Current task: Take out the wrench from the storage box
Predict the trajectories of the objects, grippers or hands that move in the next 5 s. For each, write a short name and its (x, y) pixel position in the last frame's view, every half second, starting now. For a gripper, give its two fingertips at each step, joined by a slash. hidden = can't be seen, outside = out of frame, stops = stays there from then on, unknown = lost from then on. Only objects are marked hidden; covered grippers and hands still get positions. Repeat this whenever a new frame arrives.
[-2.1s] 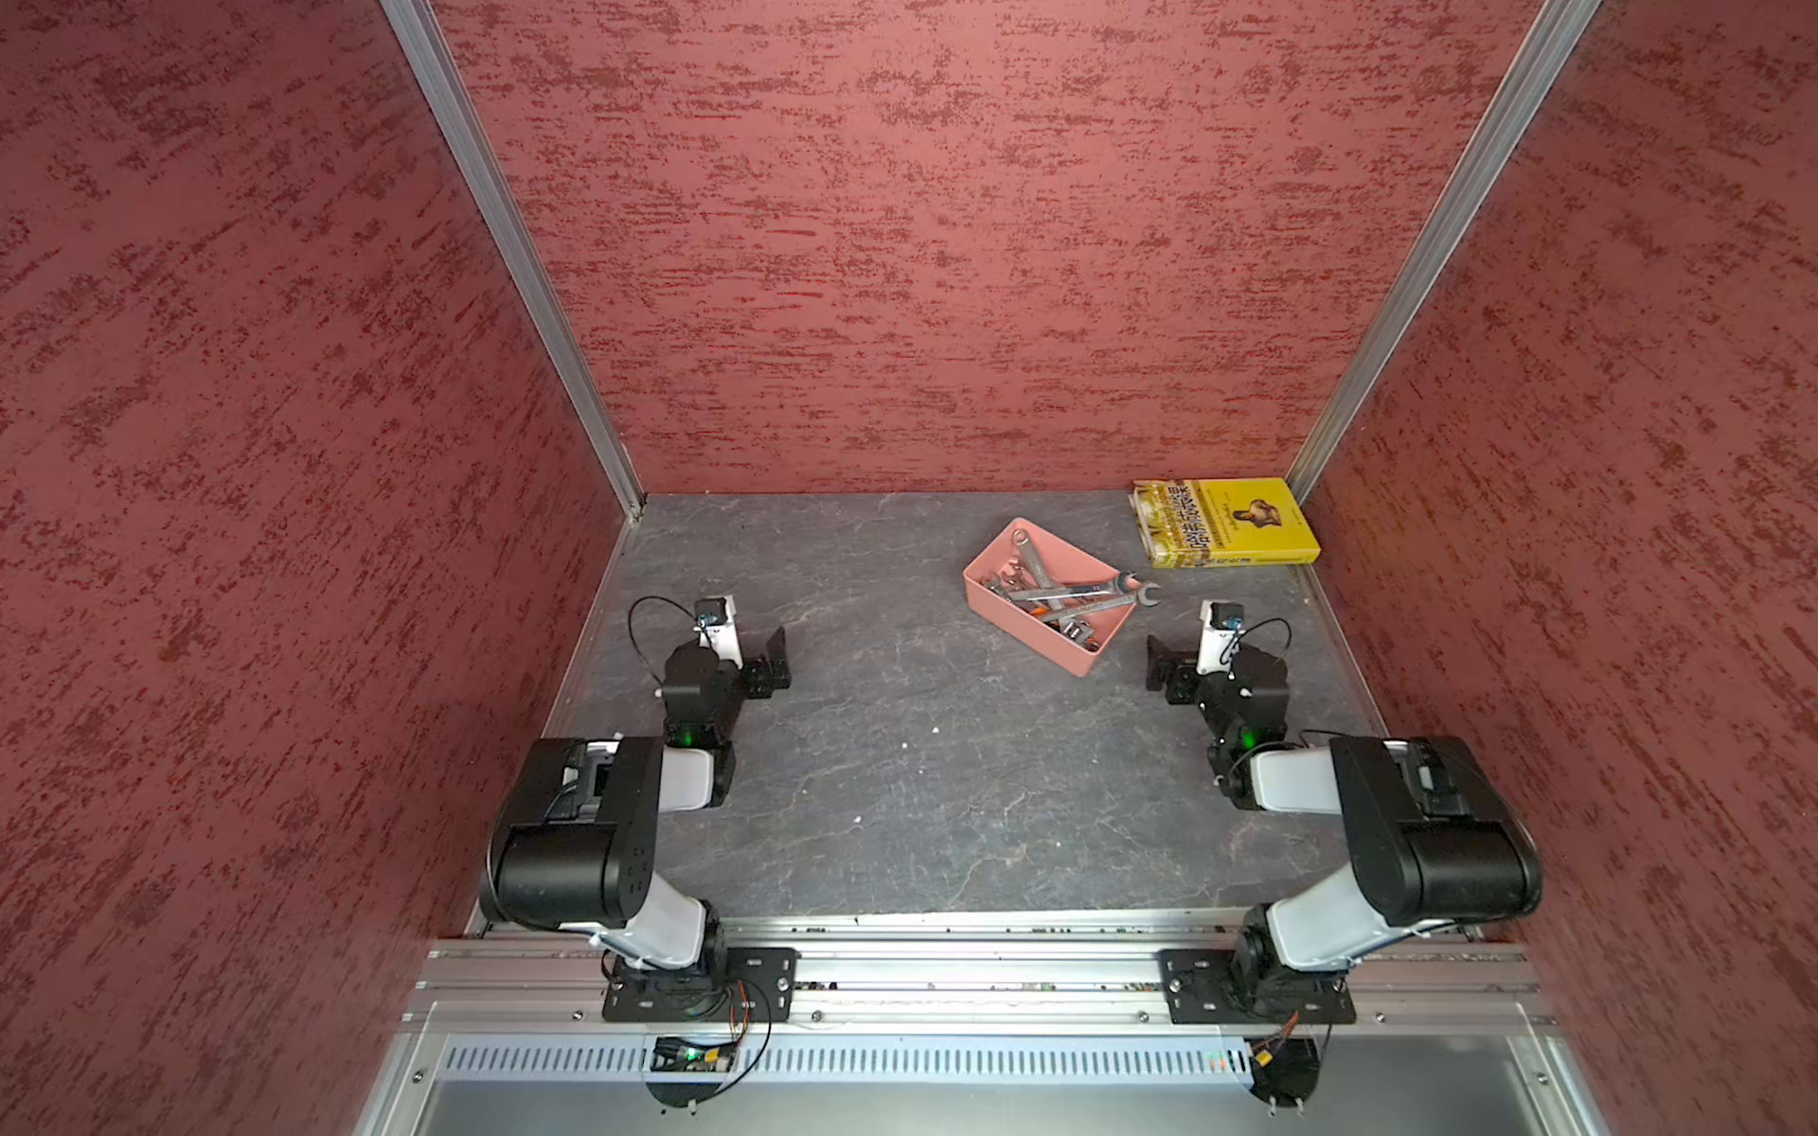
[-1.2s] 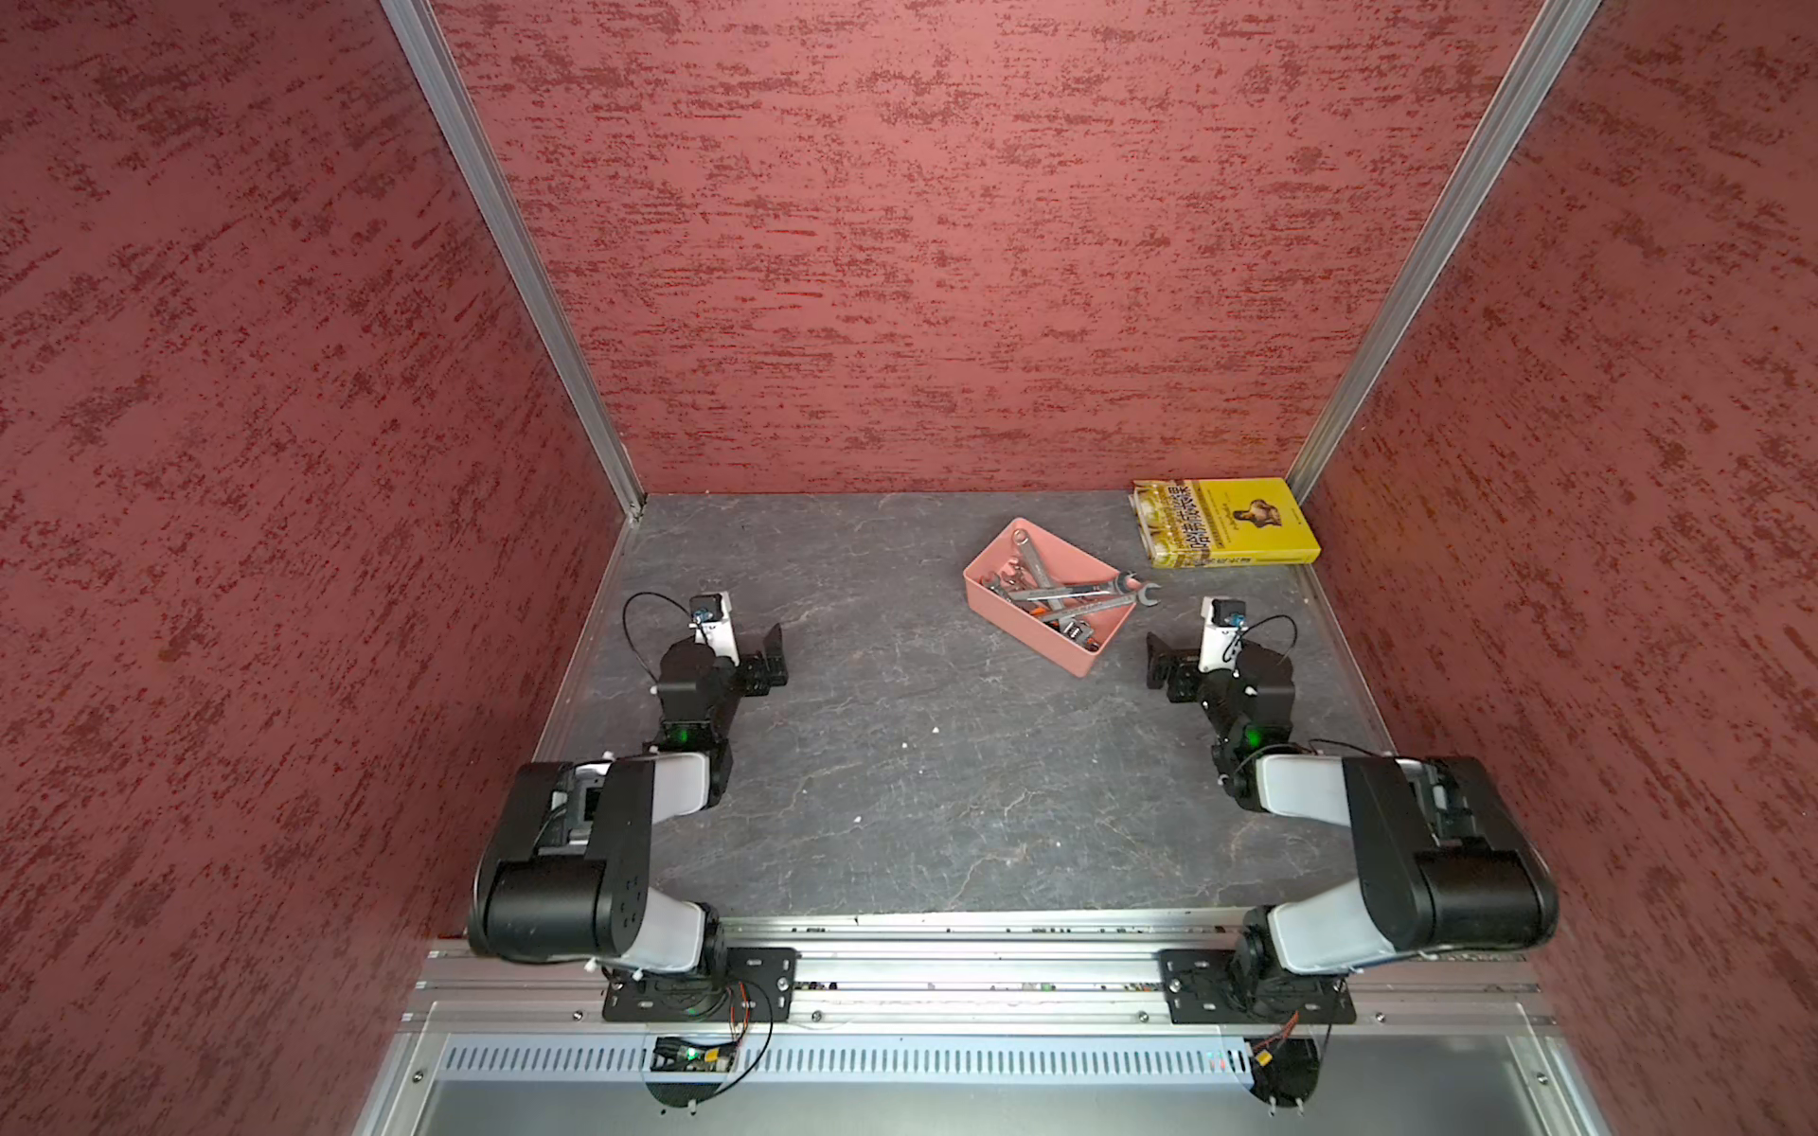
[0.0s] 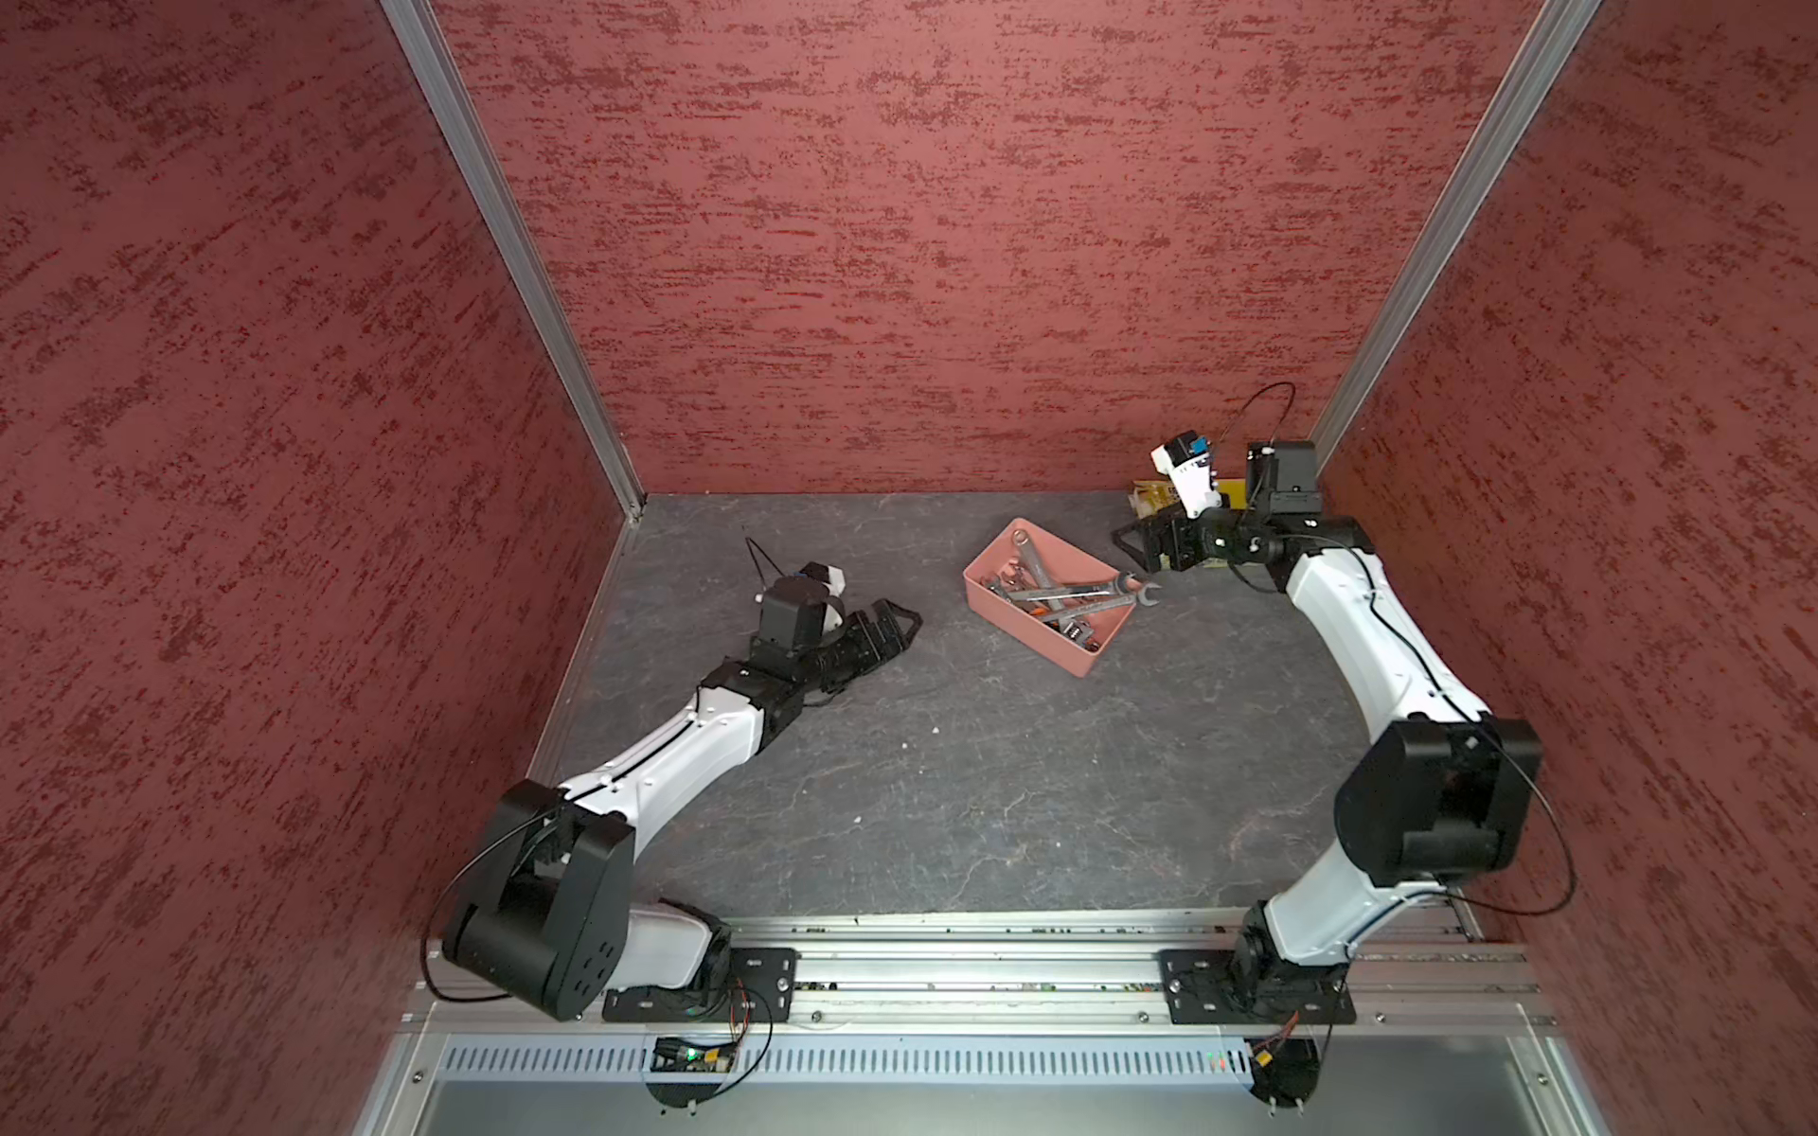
pink storage box: (1051, 594) (1051, 594) (1049, 594) (1039, 595) (1026, 614) (986, 659) (960, 676) stops
long steel wrench: (1057, 591) (1057, 591) (1056, 591) (1047, 596) (1031, 617) (991, 667) (963, 684) stops
small steel wrench: (1034, 579) (1034, 579) (1033, 579) (1025, 581) (1015, 600) (980, 648) (957, 665) stops
large steel wrench: (1085, 594) (1085, 594) (1083, 594) (1069, 599) (1051, 623) (1006, 670) (974, 687) stops
robot's left gripper: (874, 650)/(921, 620) (929, 663)/(975, 627) (951, 667)/(997, 631) (954, 672)/(1001, 636) (934, 688)/(988, 655) (884, 686)/(943, 655) (853, 686)/(913, 654) (866, 694)/(927, 664) (907, 688)/(966, 657) (937, 703)/(968, 682) (938, 697)/(958, 682)
robot's right gripper: (1115, 536)/(1161, 516) (1080, 548)/(1112, 532) (1072, 559)/(1088, 550) (1075, 561)/(1077, 560) (1071, 589)/(1073, 589) (1037, 644)/(1040, 644) (1013, 668)/(1015, 668) (1002, 658)/(1019, 658) (1021, 628)/(1061, 625) (1042, 635)/(1093, 629) (1054, 639)/(1110, 635)

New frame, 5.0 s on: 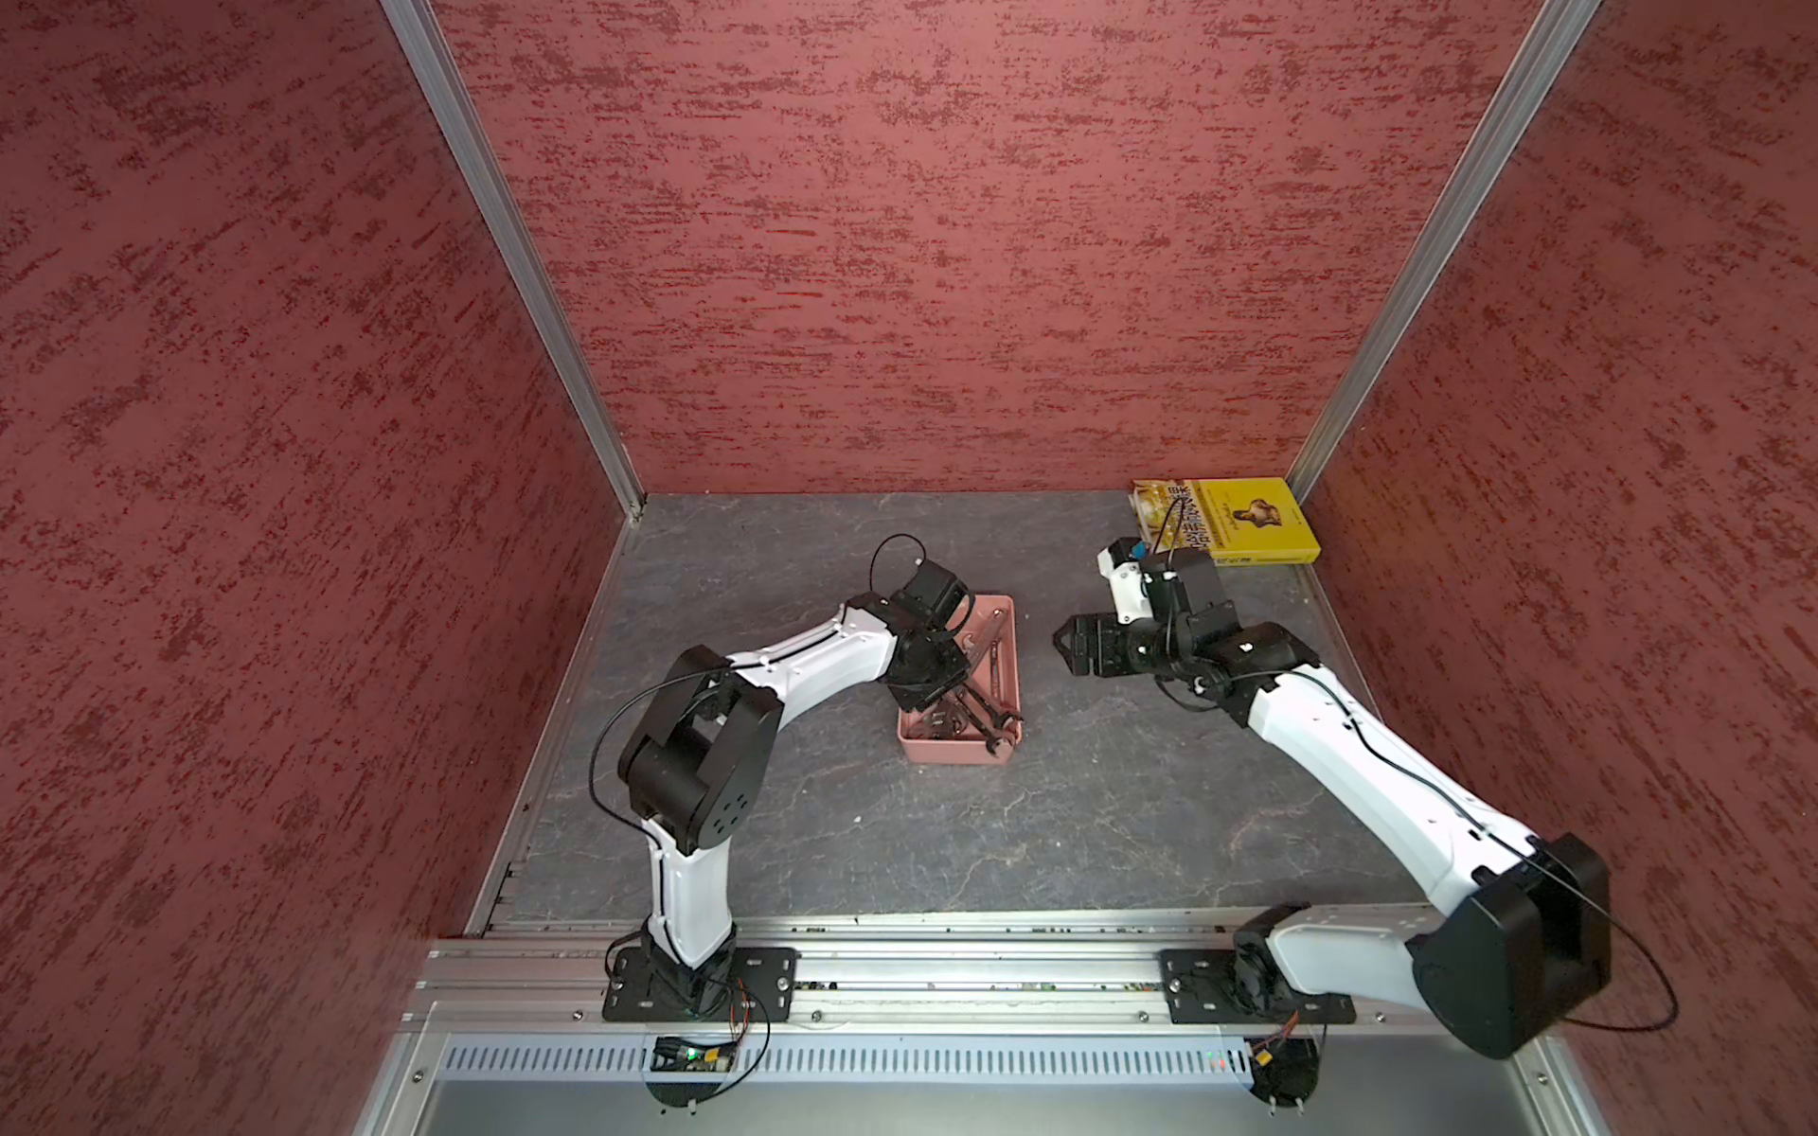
robot's left gripper: (938, 697)/(957, 683) (943, 691)/(954, 683) (944, 687)/(952, 681) (948, 679)/(949, 678) (949, 679)/(951, 678) (948, 675)/(951, 672) (953, 672)/(955, 670) (953, 672)/(955, 670) (953, 658)/(955, 657) (947, 686)/(966, 670) (960, 716)/(977, 702)

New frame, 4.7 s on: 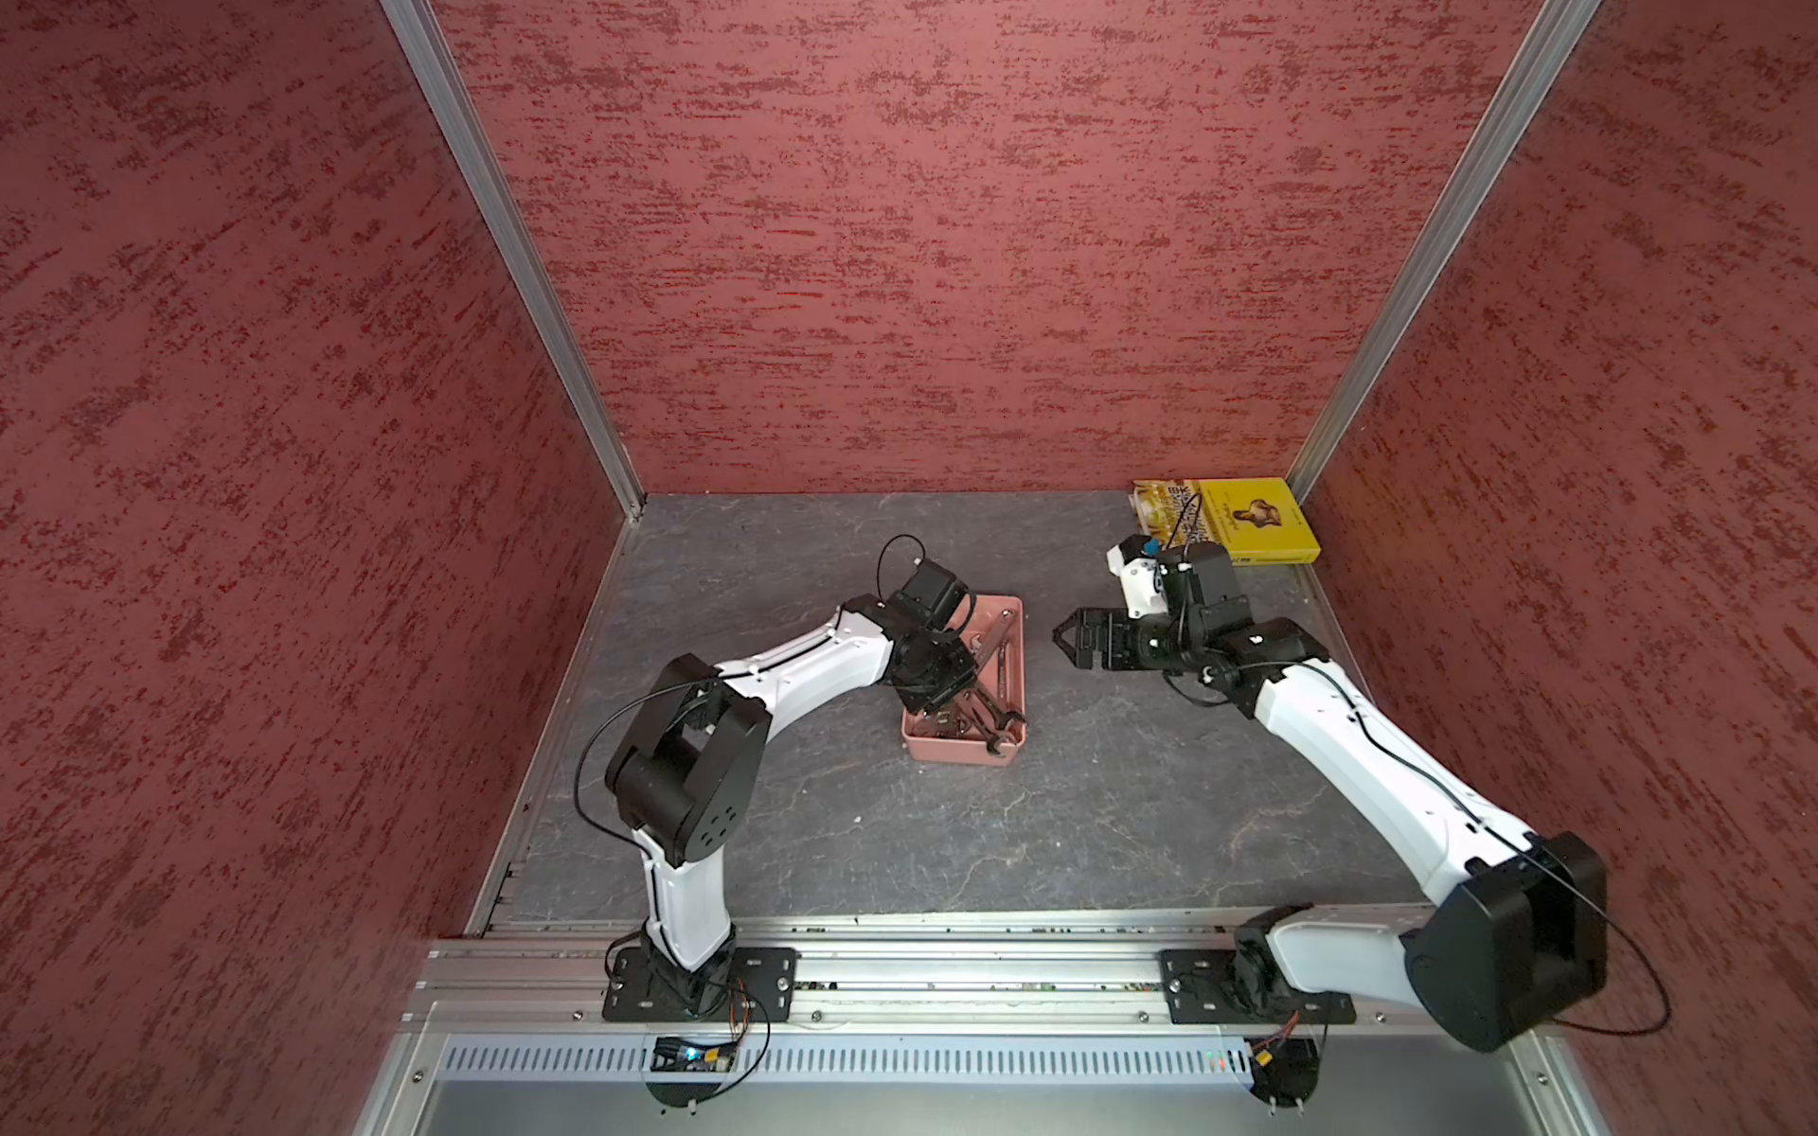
long steel wrench: (966, 696) (966, 696) (966, 696) (964, 696) (963, 696) (958, 692) (954, 690) (954, 690) (949, 684) (912, 665) (881, 672)
robot's left gripper: (954, 700)/(972, 686) (965, 710)/(976, 700) (966, 704)/(975, 696) (961, 705)/(970, 698) (958, 702)/(965, 696) (964, 693)/(967, 690) (954, 709)/(971, 695) (966, 698)/(967, 696) (960, 694)/(963, 692) (932, 638)/(935, 636) (869, 674)/(873, 673)

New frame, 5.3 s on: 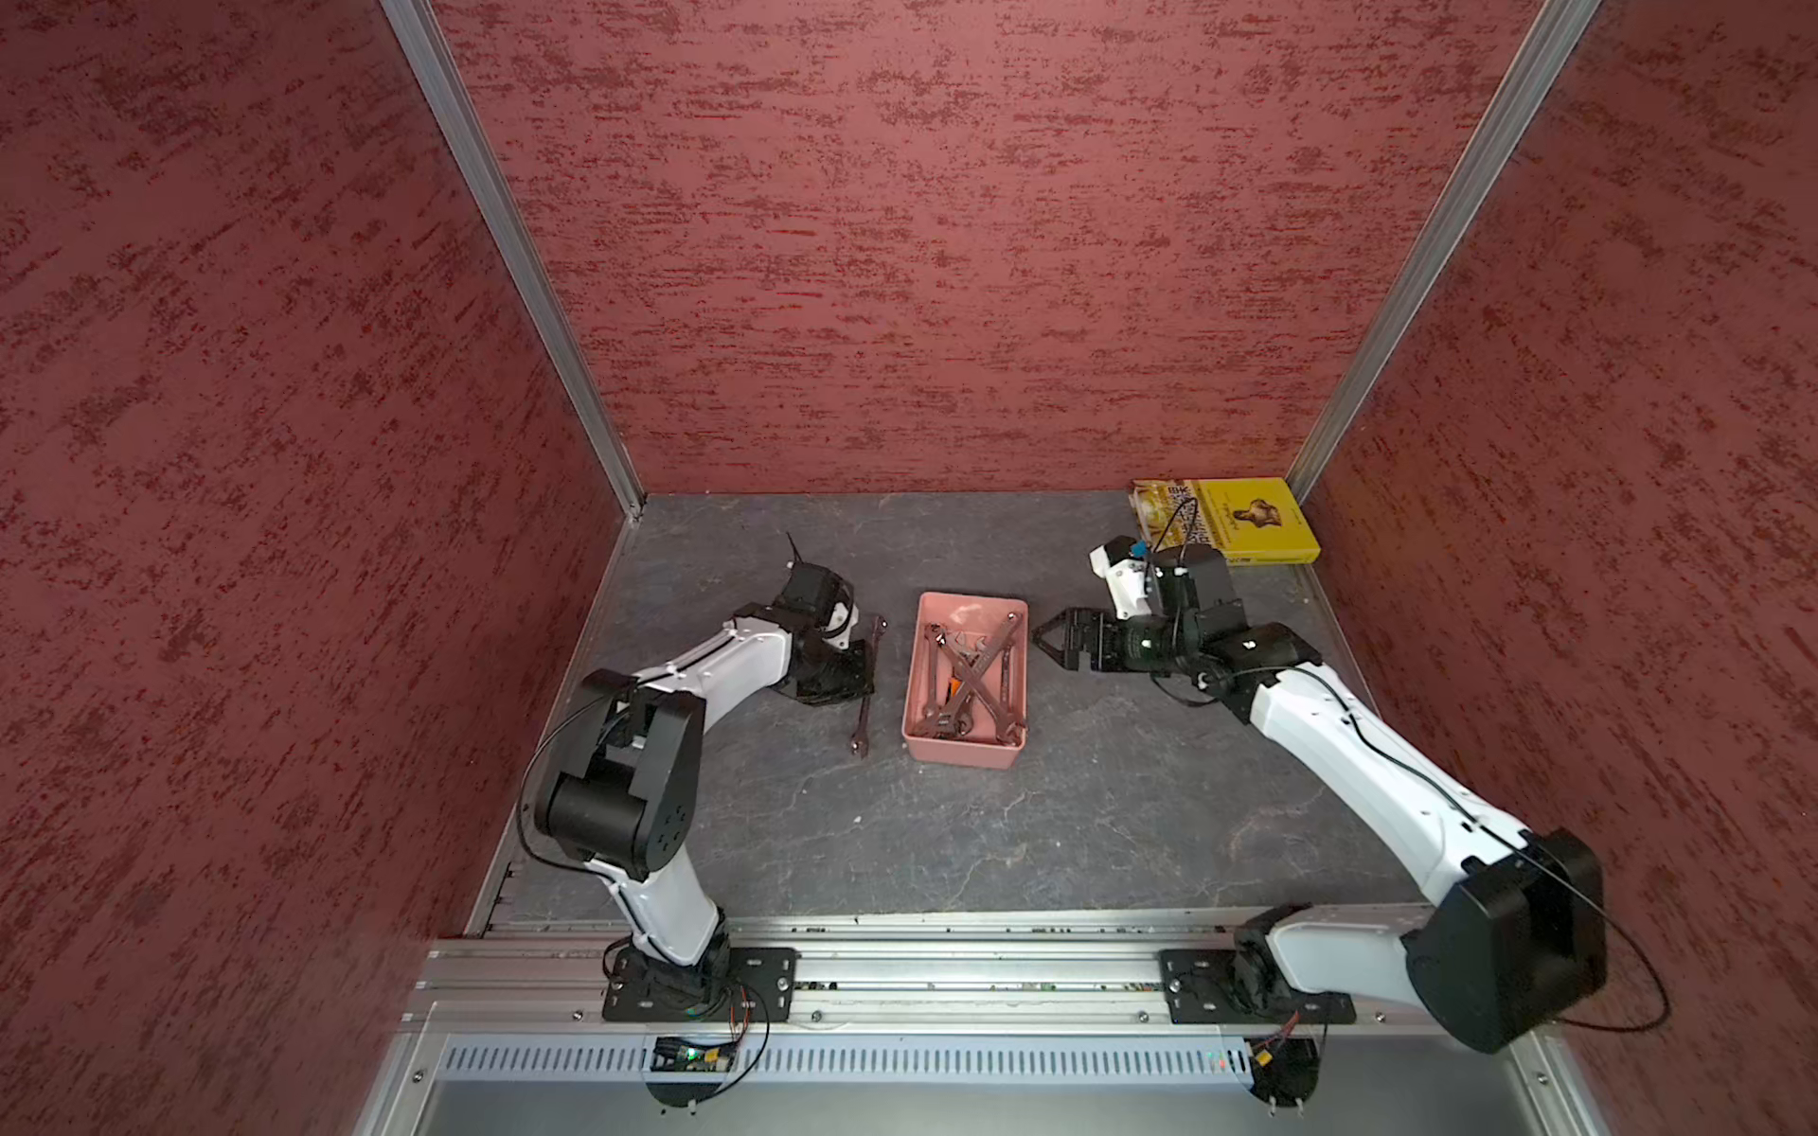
small steel wrench: (960, 667) (960, 667) (960, 667) (960, 667) (960, 667) (960, 667) (960, 668) (960, 668) (935, 666) (861, 669) (836, 704)
robot's left gripper: (869, 691)/(872, 690) (874, 693)/(879, 692) (863, 696)/(881, 692) (913, 649)/(941, 645) (923, 674)/(948, 674) (923, 673)/(945, 673) (927, 676)/(942, 677) (935, 672)/(939, 672) (943, 654)/(947, 654) (877, 644)/(881, 644) (841, 697)/(845, 697)
robot's right gripper: (1031, 638)/(1083, 640) (1034, 641)/(1088, 644) (1037, 642)/(1091, 645) (1045, 641)/(1101, 642) (1058, 634)/(1115, 635) stops

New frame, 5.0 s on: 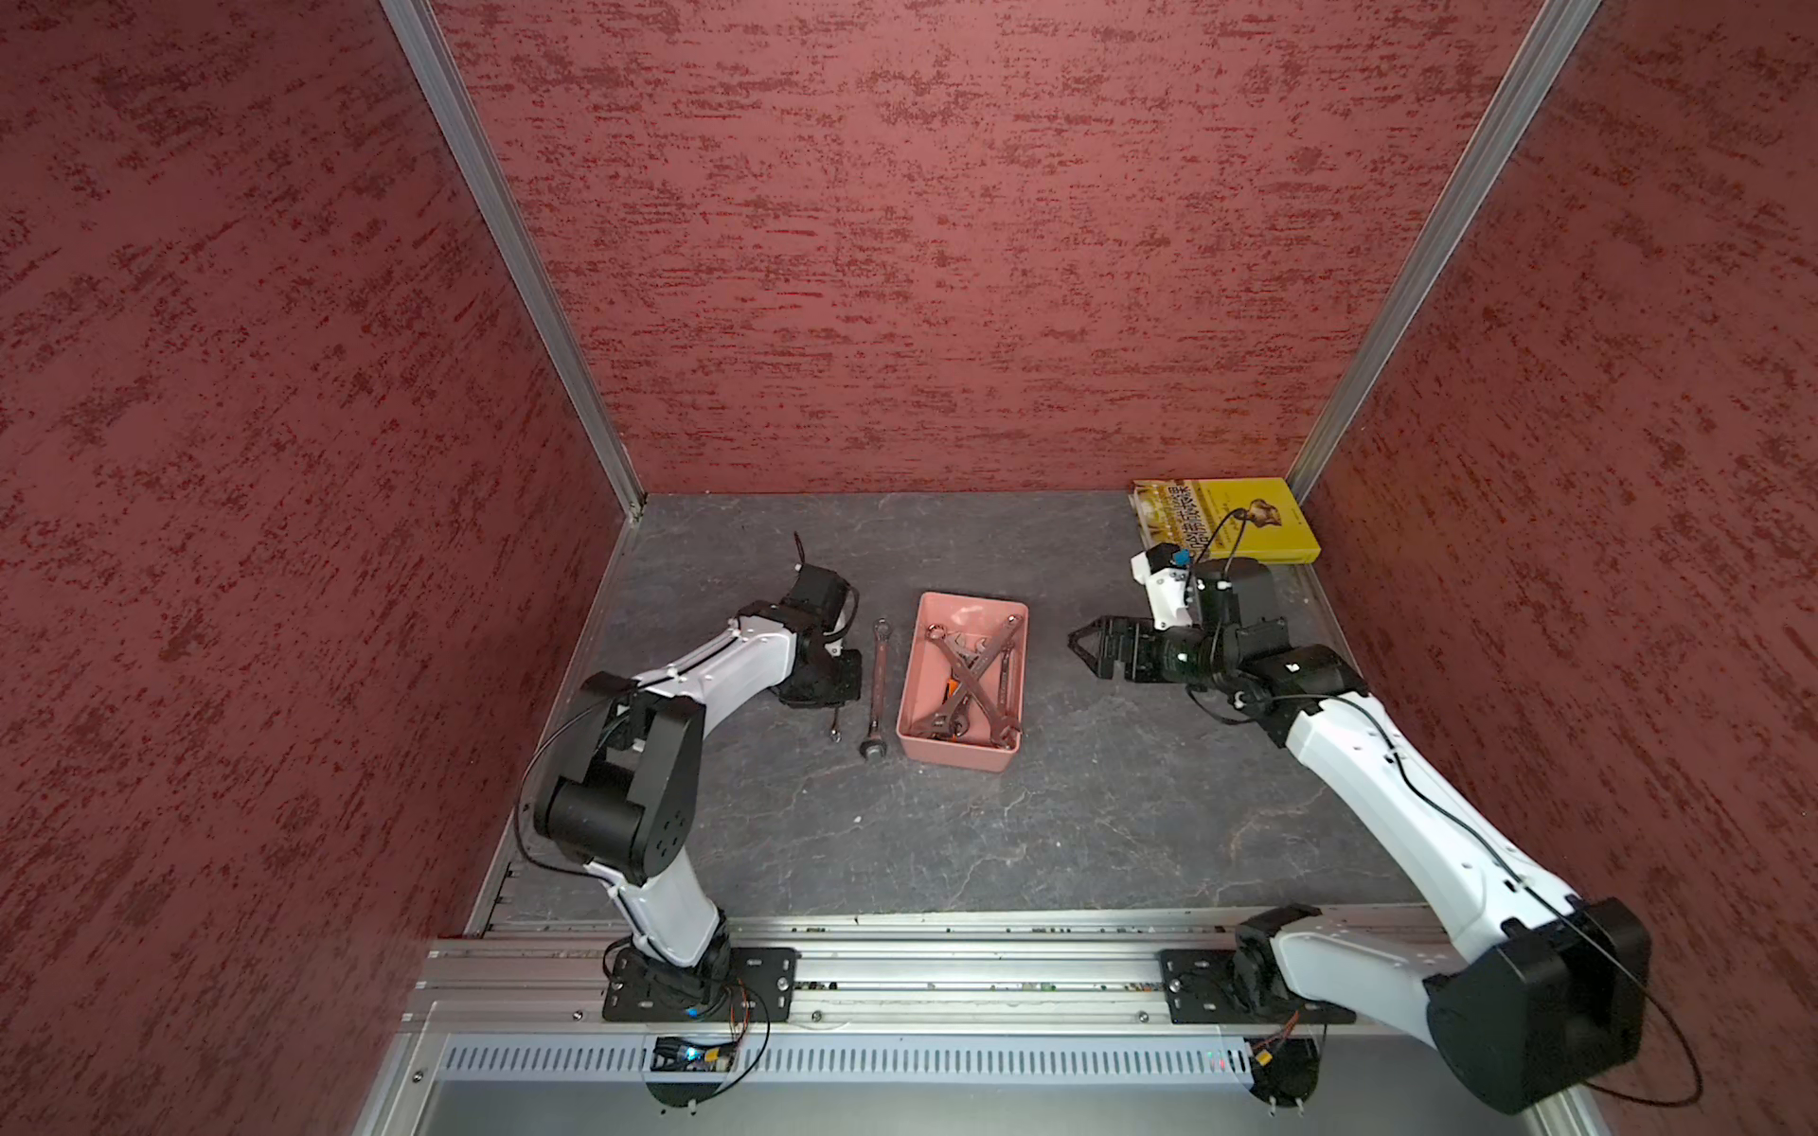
robot's left gripper: (840, 697)/(844, 697) (851, 691)/(859, 691) (839, 688)/(863, 686) (917, 647)/(954, 631) (943, 682)/(969, 662) (954, 669)/(969, 656) (959, 668)/(968, 660) (964, 660)/(974, 651) (968, 645)/(978, 637) (952, 633)/(953, 633) (950, 650)/(968, 637)

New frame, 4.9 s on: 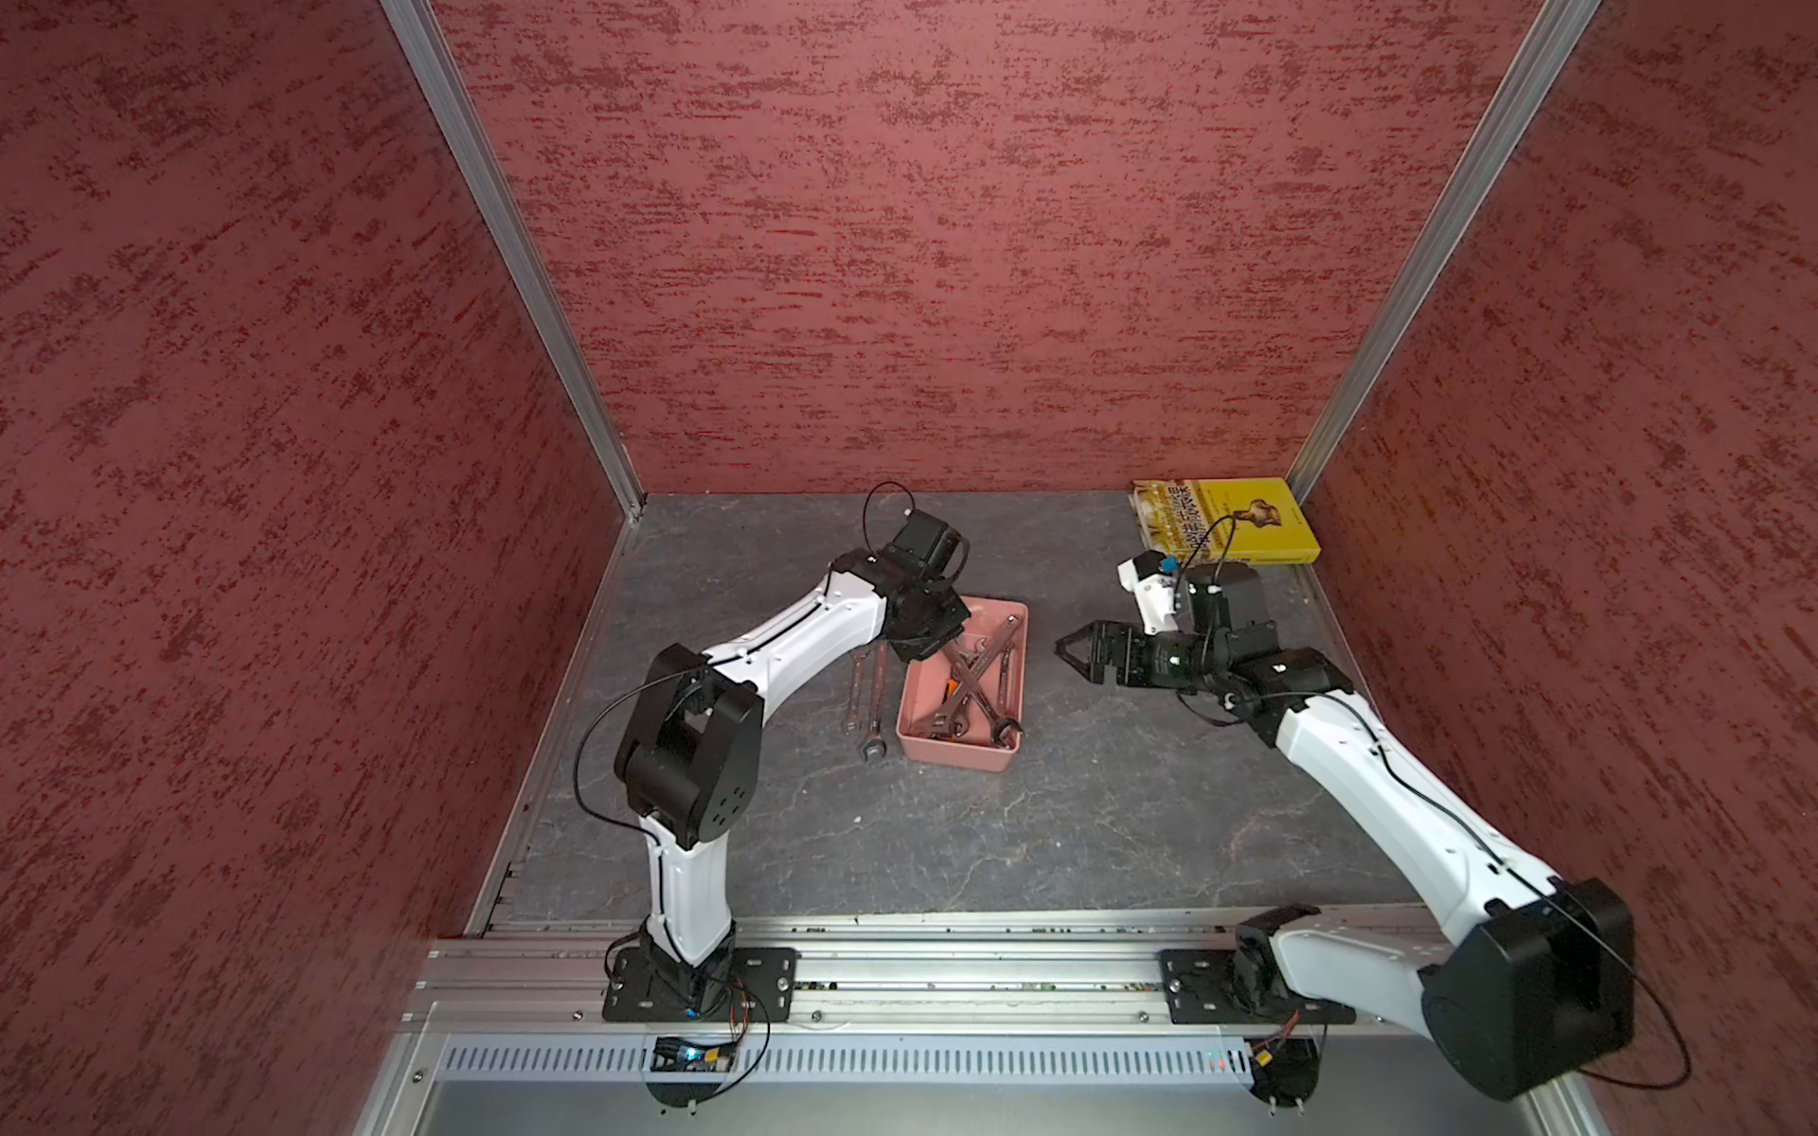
large steel wrench: (974, 684) (974, 684) (974, 684) (976, 684) (977, 684) (975, 684) (971, 682) (949, 676) (900, 682) (807, 710) (801, 710)
robot's left gripper: (945, 640)/(956, 632) (959, 678)/(978, 664) (954, 680)/(973, 666) (956, 670)/(971, 658) (958, 665)/(966, 659) (957, 666)/(966, 659) (955, 652)/(964, 645) (926, 632)/(935, 624) (859, 637)/(861, 636) (848, 660)/(851, 657) (794, 706)/(818, 690)

